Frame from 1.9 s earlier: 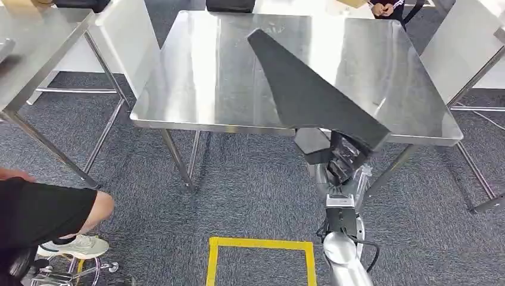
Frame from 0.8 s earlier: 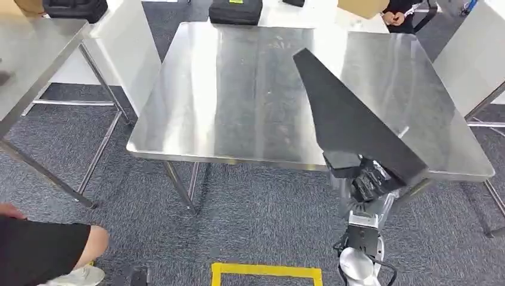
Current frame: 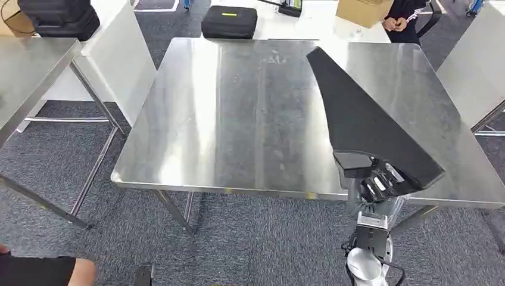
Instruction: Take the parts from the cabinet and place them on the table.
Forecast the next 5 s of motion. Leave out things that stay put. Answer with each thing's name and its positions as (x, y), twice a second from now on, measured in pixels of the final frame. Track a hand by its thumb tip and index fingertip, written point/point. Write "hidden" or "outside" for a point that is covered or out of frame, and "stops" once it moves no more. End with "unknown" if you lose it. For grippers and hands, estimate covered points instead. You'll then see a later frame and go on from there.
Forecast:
black plastic license plate holder: (374, 124) (357, 124) (305, 107) (281, 97) (289, 98) (306, 115) (298, 119) (291, 121) (285, 123) stops
right robot hand: (376, 161)/(376, 179) (367, 158)/(368, 175) (335, 145)/(346, 150) (320, 126)/(323, 116) (322, 113)/(324, 92) (327, 109)/(342, 72) (324, 107)/(346, 62) (315, 97)/(338, 53) (306, 87)/(331, 44) (337, 134)/(336, 72) (378, 195)/(346, 108)
left robot hand: outside outside outside (176, 279)/(151, 270) (180, 278)/(156, 269) (186, 275)/(162, 266) (179, 267)/(161, 266) (175, 266)/(163, 264) (171, 264)/(164, 262) (173, 264)/(167, 262) (177, 263)/(170, 262)

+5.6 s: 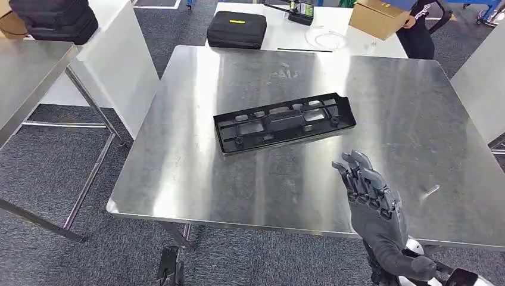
black plastic license plate holder: (284, 123) (277, 123) (270, 123) (279, 120) (279, 116) (283, 107) (287, 96) (292, 85) (284, 76) (288, 67) (289, 58)
right robot hand: (428, 269)/(357, 152) (418, 273)/(351, 155) (408, 278)/(345, 159) (387, 271)/(329, 145) (380, 252)/(320, 124) (367, 241)/(307, 118) (352, 233)/(293, 117) (337, 224)/(279, 116) (315, 220)/(260, 121) (302, 216)/(258, 136) (285, 209)/(272, 161)
left robot hand: (181, 263)/(174, 262) (181, 265)/(173, 263) (180, 266)/(173, 264) (178, 270)/(171, 268) (174, 270)/(167, 268) (169, 270)/(163, 267) (165, 269)/(159, 266) (160, 268)/(155, 264) (158, 273)/(153, 269) (152, 273)/(147, 268) outside

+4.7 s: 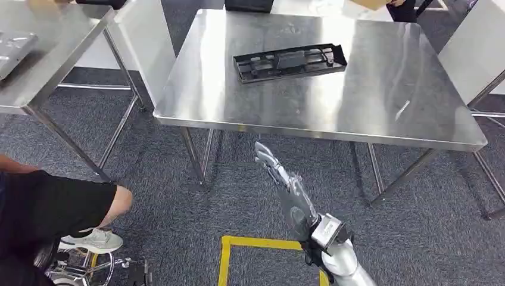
black plastic license plate holder: (290, 63) (289, 55) (286, 49) (284, 42) (281, 35) (274, 26) (275, 23) (275, 17) (273, 10) (273, 4) (253, 1)
right robot hand: (297, 214)/(257, 142) (278, 206)/(282, 173) outside outside outside outside outside outside outside outside outside
seated person's hand: outside outside outside (6, 281)/(2, 285) (10, 268)/(4, 274) (16, 245)/(7, 254) (33, 223)/(25, 233) (43, 204)/(35, 212) (51, 187)/(44, 195) (58, 171)/(52, 178) (46, 172)/(40, 180)

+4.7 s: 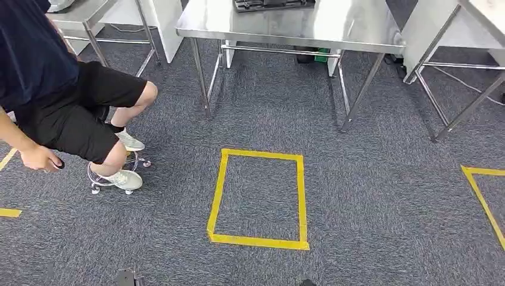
black plastic license plate holder: (274, 2) (239, 1) (196, 1) (154, 3) (102, 6) (36, 24) (6, 31) hidden hidden hidden hidden
seated person's hand: (61, 164)/(55, 171) (36, 177)/(30, 185) outside outside outside outside outside outside outside outside outside

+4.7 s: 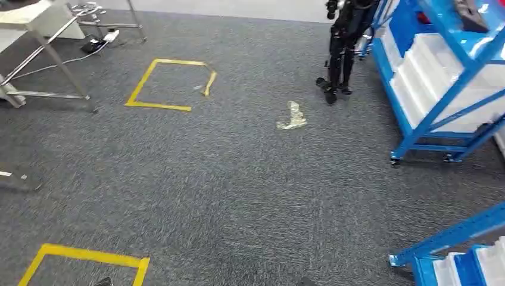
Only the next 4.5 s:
left robot hand: outside outside outside (173, 270)/(158, 261) (172, 264)/(160, 253) (171, 257)/(162, 245) (163, 257)/(155, 245) outside outside outside

